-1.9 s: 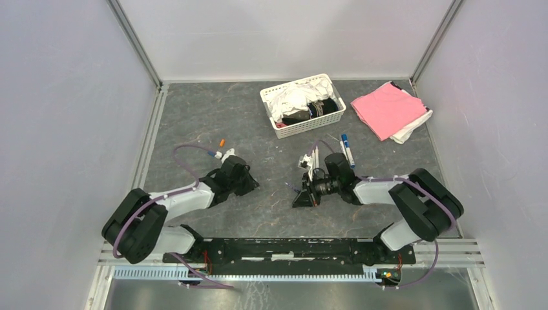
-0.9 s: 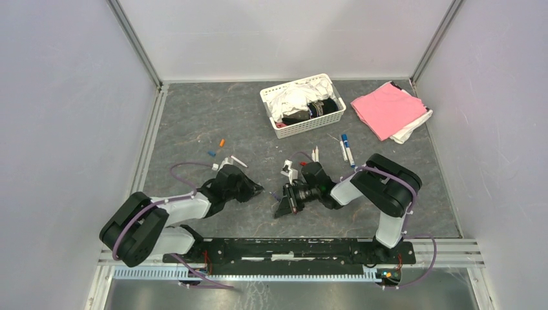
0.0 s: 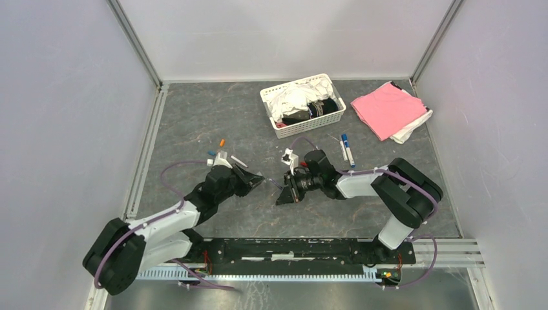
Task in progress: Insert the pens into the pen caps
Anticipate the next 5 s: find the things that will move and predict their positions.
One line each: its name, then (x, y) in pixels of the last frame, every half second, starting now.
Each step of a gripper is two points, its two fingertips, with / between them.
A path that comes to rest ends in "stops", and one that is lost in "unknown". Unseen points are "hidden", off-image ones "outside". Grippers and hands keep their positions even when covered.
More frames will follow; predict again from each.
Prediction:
purple pen with clear cap: (280, 187) (277, 185) (275, 181) (275, 173) (275, 169) (275, 169) (276, 170) (277, 170) (279, 170) stops
robot's left gripper: (262, 179)/(262, 178) (260, 174)/(260, 173) (260, 176)/(261, 175) (259, 161)/(260, 160) (261, 156)/(262, 155) (262, 156)/(263, 155) (264, 157)/(264, 157) (265, 159)/(266, 158) (268, 161)/(269, 160) (273, 158)/(274, 157) (275, 159)/(276, 158)
robot's right gripper: (276, 203)/(277, 202) (276, 202)/(276, 201) (276, 203)/(276, 202) (274, 190)/(274, 189) (272, 190)/(272, 189) (271, 189)/(272, 189) stops

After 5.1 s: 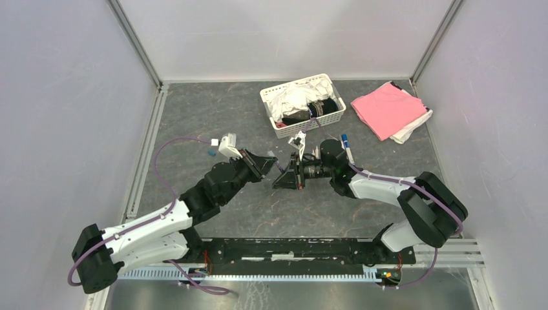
purple pen with clear cap: (282, 170) (282, 170) (282, 170) (287, 168) (291, 167) (292, 167) (294, 167) (296, 169) (299, 173) (303, 176) (306, 180)
robot's left gripper: (275, 159)/(276, 158) (275, 159)/(276, 159) (272, 161)/(277, 159) (256, 159)/(270, 161) (272, 146)/(285, 152) (284, 146)/(287, 149) (290, 149)/(290, 149) (292, 155)/(292, 155) (296, 162)/(296, 162) (303, 162)/(303, 162) (305, 169)/(305, 169)
robot's right gripper: (272, 185)/(273, 184) (273, 185)/(273, 184) (272, 184)/(272, 183) (274, 181)/(274, 180) (278, 183)/(278, 181) (279, 183)/(278, 182) (279, 183)/(279, 182) (284, 186)/(283, 185) (287, 191)/(286, 190) (291, 191)/(290, 190) (295, 197)/(295, 196)

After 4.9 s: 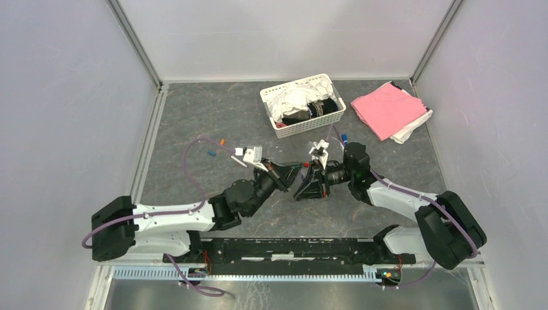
robot's left gripper: (304, 168)/(304, 168) (313, 164)/(313, 164) (303, 161)/(307, 161) (291, 168)/(308, 173) (280, 158)/(297, 169) (300, 156)/(307, 165) (304, 156)/(308, 160) (305, 157)/(305, 157) (299, 165)/(299, 165) (311, 164)/(312, 164) (313, 160)/(315, 161)
robot's right gripper: (293, 196)/(293, 194) (299, 193)/(299, 191) (291, 188)/(290, 186) (288, 180)/(288, 178) (288, 184)/(288, 183) (288, 190)/(287, 188) (287, 188)/(286, 186) (287, 189)/(286, 187) (292, 189)/(291, 187) stops

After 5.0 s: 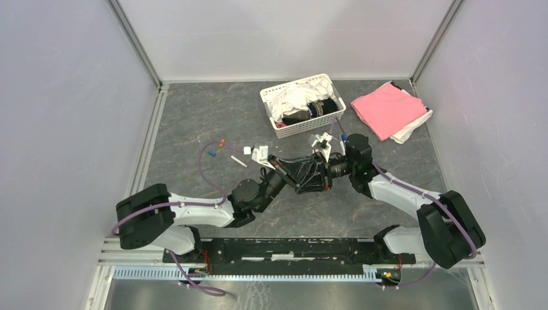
purple pen with clear cap: (309, 174) (309, 165) (322, 151) (338, 152) stops
robot's left gripper: (313, 160)/(315, 160) (294, 159)/(310, 163) (273, 162)/(292, 169) (266, 166)/(285, 173) (263, 166)/(282, 173) (262, 167)/(283, 173) (247, 159)/(268, 160) (200, 146)/(223, 138) (191, 145)/(213, 139) (184, 137)/(206, 132) (191, 154)/(212, 151)
robot's right gripper: (295, 191)/(294, 190) (291, 185)/(290, 183) (304, 156)/(305, 155) (333, 155)/(336, 154) (335, 154)/(339, 152) (336, 141)/(343, 135) (333, 144)/(339, 134) (341, 142)/(350, 127) (345, 143)/(355, 128) (349, 142)/(360, 128) (356, 140)/(367, 126)

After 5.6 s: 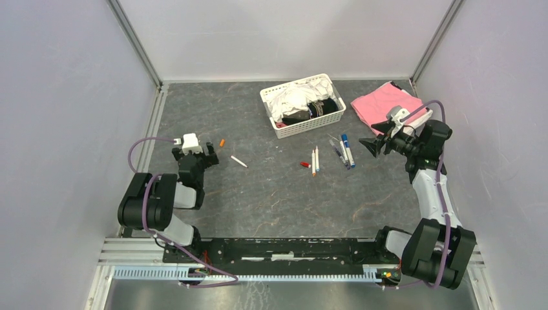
robot's right gripper: (360, 139)/(372, 126) (364, 140)/(376, 127) (356, 140)/(373, 126) (337, 143)/(352, 125) (325, 153)/(333, 130) (321, 153)/(328, 130) (320, 149)/(326, 127) (322, 143)/(328, 121) (324, 143)/(332, 122) (326, 141)/(337, 121) (332, 136)/(347, 117)

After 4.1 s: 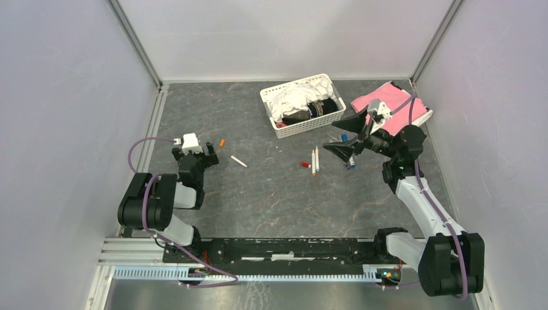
robot's left gripper: (190, 150)/(211, 146) (190, 150)/(211, 146) (190, 150)/(211, 146) (190, 149)/(212, 146) (184, 113)/(208, 106) (201, 126)/(224, 125) (213, 141)/(233, 141) (208, 139)/(228, 139) (212, 141)/(228, 140) (224, 164)/(232, 159) (231, 160)/(242, 154)
robot's right gripper: (324, 143)/(333, 123) (326, 142)/(337, 122) (337, 134)/(353, 116) (339, 139)/(354, 120) (337, 142)/(352, 126) (314, 161)/(319, 149) (315, 166)/(319, 152) (316, 157)/(322, 152) stops

